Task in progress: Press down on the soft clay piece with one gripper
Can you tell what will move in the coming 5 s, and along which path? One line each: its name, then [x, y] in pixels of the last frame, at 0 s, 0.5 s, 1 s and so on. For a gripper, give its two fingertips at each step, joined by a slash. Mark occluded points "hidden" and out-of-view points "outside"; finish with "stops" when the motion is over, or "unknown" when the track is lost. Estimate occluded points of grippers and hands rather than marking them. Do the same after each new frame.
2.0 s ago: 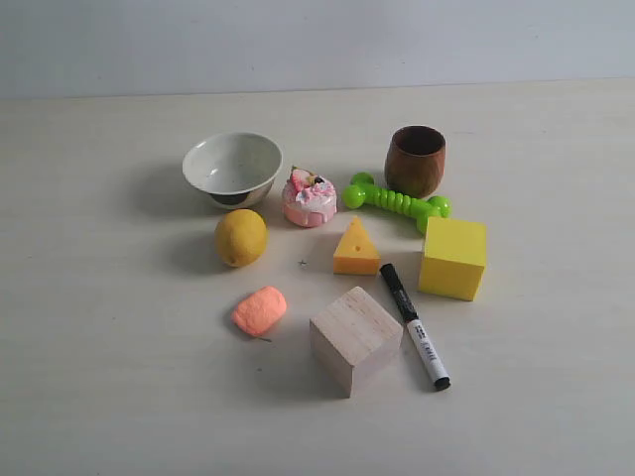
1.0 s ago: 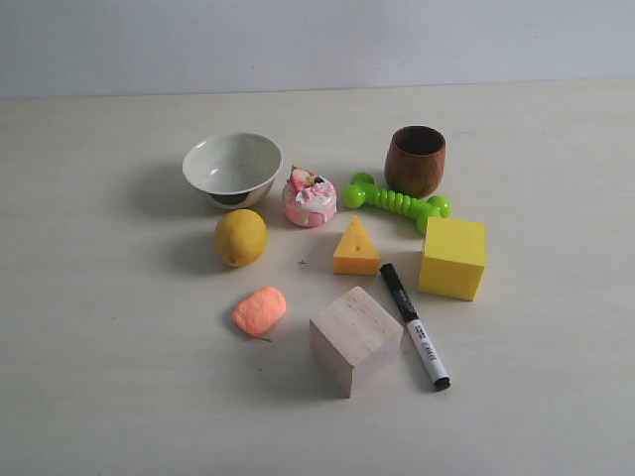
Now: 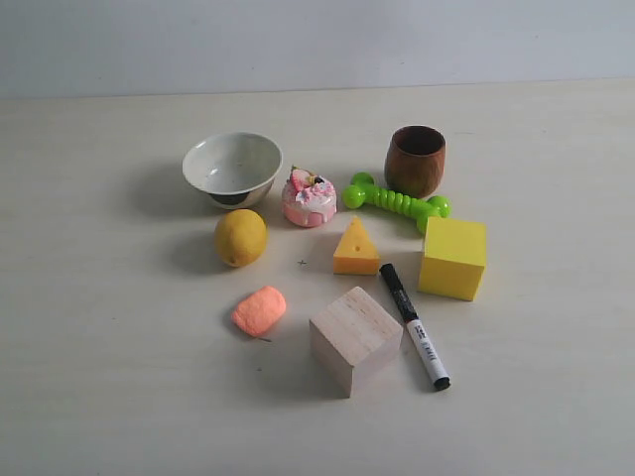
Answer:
robot's left gripper: outside outside [45, 196]/[45, 197] [116, 235]/[116, 236] [123, 221]/[123, 222] [148, 234]/[148, 235] [192, 234]/[193, 235] [233, 269]/[234, 269] [240, 303]/[241, 304] [256, 283]/[257, 283] [249, 297]/[250, 298]

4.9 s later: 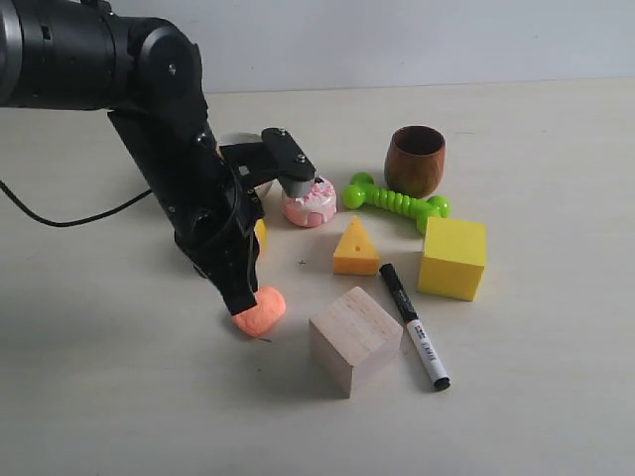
robot's left gripper: [248, 292]/[248, 292] [237, 309]/[237, 310] [255, 290]/[255, 291] [256, 302]/[255, 302] [260, 313]/[260, 314] [261, 325]/[261, 325] [263, 328]/[263, 329] [263, 330]/[263, 330] [263, 328]/[263, 329] [263, 318]/[262, 319] [256, 322]/[256, 323]

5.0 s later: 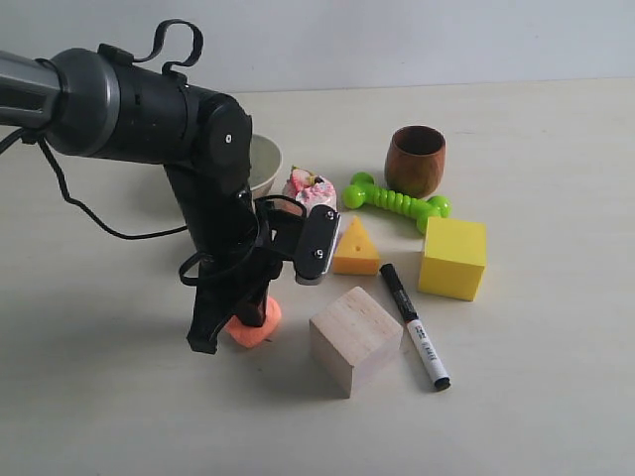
robot's left gripper: [256, 322]/[256, 322] [256, 322]/[256, 322] [273, 228]/[273, 229] [215, 69]/[216, 70] [127, 91]/[128, 92] [103, 60]/[104, 60] outside outside outside outside outside

